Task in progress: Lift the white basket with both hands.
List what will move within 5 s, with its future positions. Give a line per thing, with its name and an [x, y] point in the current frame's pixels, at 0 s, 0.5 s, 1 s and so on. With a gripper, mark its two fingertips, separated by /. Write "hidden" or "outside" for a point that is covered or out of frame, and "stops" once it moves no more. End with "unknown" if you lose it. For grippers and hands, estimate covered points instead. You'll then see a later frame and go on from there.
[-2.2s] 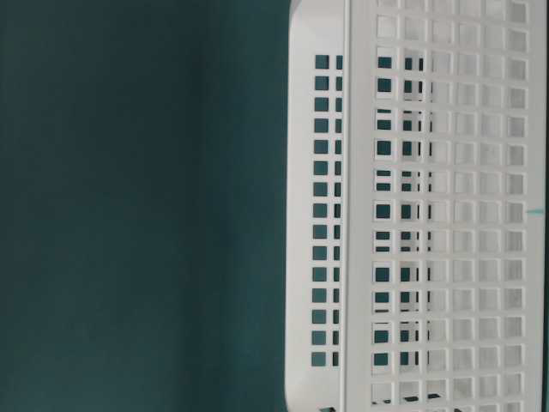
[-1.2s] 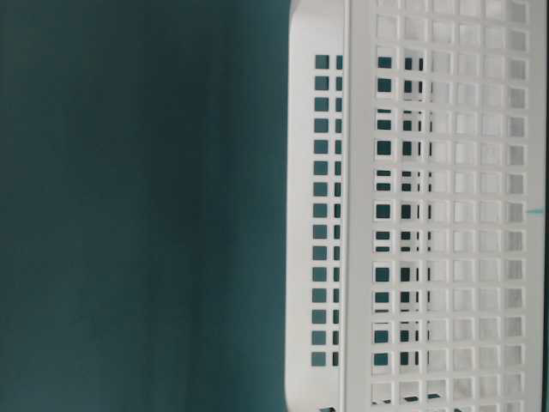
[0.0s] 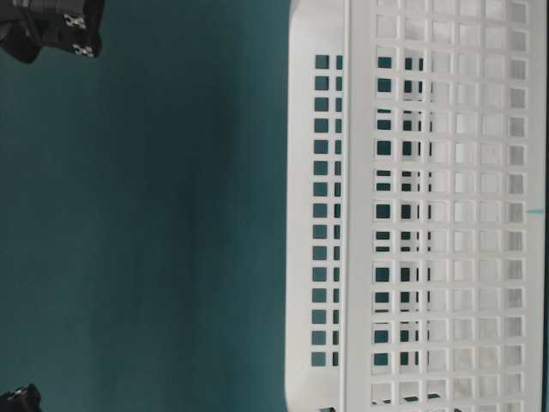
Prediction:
white plastic basket: [415, 209] [415, 209] [415, 209] [415, 209] [415, 209] [415, 209] [416, 209] [416, 209] [375, 208] [255, 204] [86, 197]
left gripper: [142, 410]/[142, 410] [174, 393]/[174, 397] [229, 389]/[229, 396] [320, 399]/[320, 407] [389, 399]/[389, 406] [412, 396]/[412, 403] [411, 403]/[406, 407] [410, 410]/[400, 410] [357, 410]/[346, 410] [262, 410]/[253, 410] outside
right gripper: [238, 0]/[238, 0] [267, 2]/[267, 0] [296, 14]/[296, 10] [345, 37]/[345, 32] [397, 51]/[397, 45] [415, 52]/[415, 47] [424, 31]/[418, 25] [433, 9]/[422, 3] [386, 7]/[375, 0] [300, 8]/[292, 0] outside

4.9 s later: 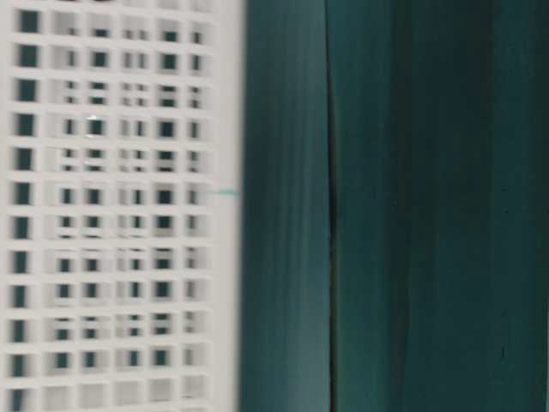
white plastic basket: [105, 199] [30, 192] [0, 186] hidden hidden hidden [0, 189] [36, 194] [131, 201] [245, 206] [321, 208]
left gripper: outside outside outside outside outside outside outside outside outside [223, 410]/[213, 410] [301, 410]/[288, 410]
right gripper: outside outside outside outside outside outside outside outside outside [248, 0]/[238, 0] [330, 0]/[320, 0]

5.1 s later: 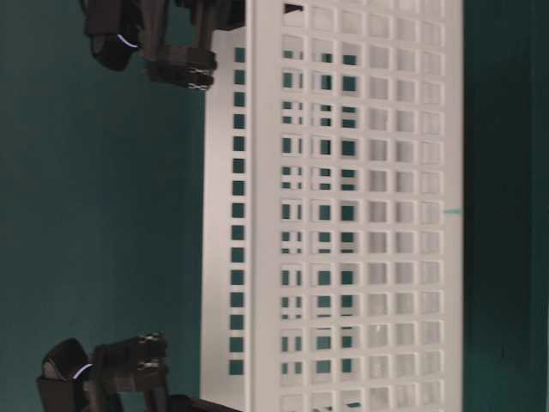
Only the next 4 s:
white plastic basket: [334, 209] [383, 211] [409, 209] [411, 209] stops
left gripper: [313, 410]/[300, 410] [368, 410]/[354, 410] [403, 410]/[390, 410] [409, 410]/[398, 410] [410, 410]/[399, 410] [411, 408]/[404, 410] [413, 389]/[412, 398] [384, 378]/[384, 385] outside
right gripper: [343, 0]/[333, 0] [396, 0]/[384, 0] [428, 0]/[414, 0] [433, 1]/[419, 0] [434, 3]/[420, 0] [437, 17]/[428, 12] [439, 36]/[437, 30] [411, 33]/[410, 27] [283, 34]/[282, 28]

